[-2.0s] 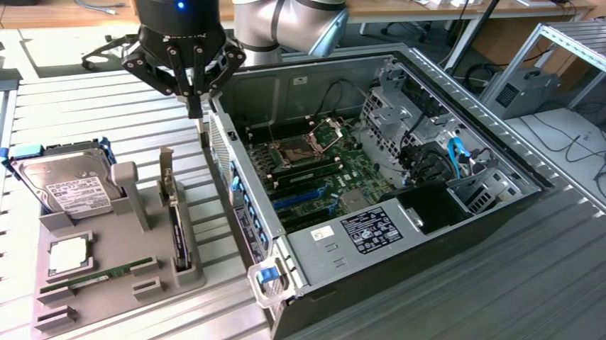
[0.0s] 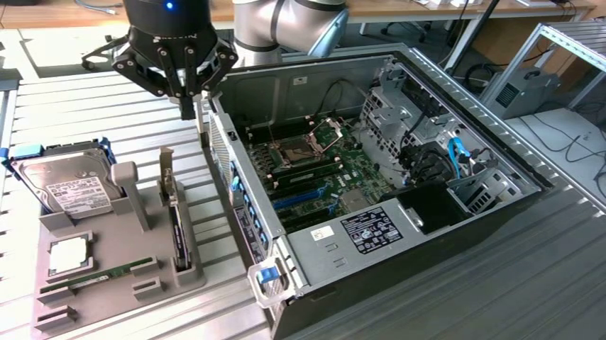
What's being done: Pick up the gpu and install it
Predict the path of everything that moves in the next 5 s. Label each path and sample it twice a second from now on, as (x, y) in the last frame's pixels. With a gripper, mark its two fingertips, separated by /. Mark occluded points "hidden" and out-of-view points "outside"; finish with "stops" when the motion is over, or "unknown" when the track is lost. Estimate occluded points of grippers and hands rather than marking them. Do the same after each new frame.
gripper: (190, 115)/(189, 115) (187, 116)/(186, 116) (184, 116)/(184, 116) (182, 117)/(182, 117) (180, 117)/(180, 117) (177, 117)/(177, 117) (174, 118)/(173, 118) (170, 119)/(170, 119) (166, 119)/(165, 119) stops

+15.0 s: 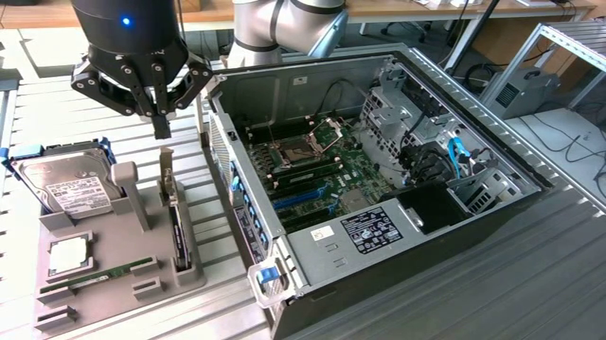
gripper: (165, 134)/(164, 134) (165, 135)/(165, 135) (166, 139)/(166, 139) (168, 147)/(168, 147) (171, 157)/(171, 157) (174, 169)/(174, 169) (177, 179)/(176, 179) (179, 187)/(179, 188) stops

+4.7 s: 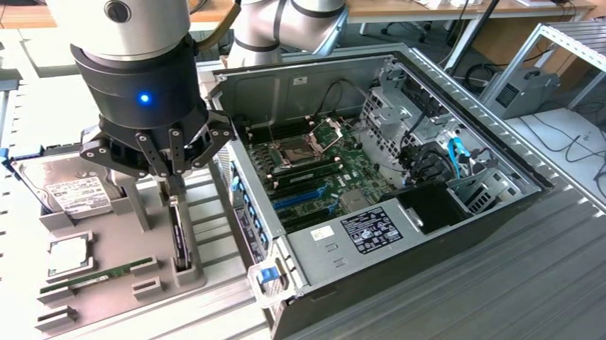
gripper: (180, 189)/(179, 189) (180, 188)/(179, 188) (194, 182)/(163, 188) (193, 180)/(162, 187) (193, 179)/(162, 185) (192, 178)/(162, 184) (192, 177)/(161, 183) (192, 175)/(161, 182) stops

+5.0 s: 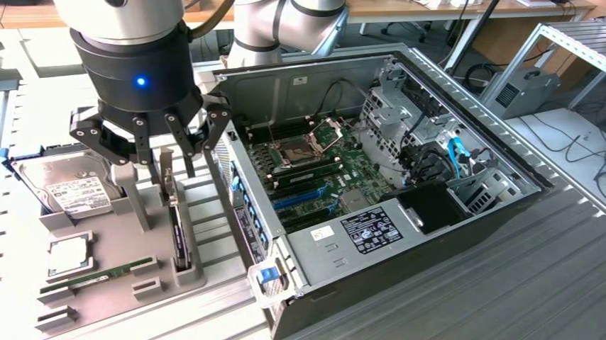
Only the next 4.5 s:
gripper: (191, 172)/(160, 178) (190, 171)/(160, 177) (190, 170)/(160, 176) (190, 169)/(159, 174) (189, 166)/(159, 172) (189, 164)/(159, 170) stops

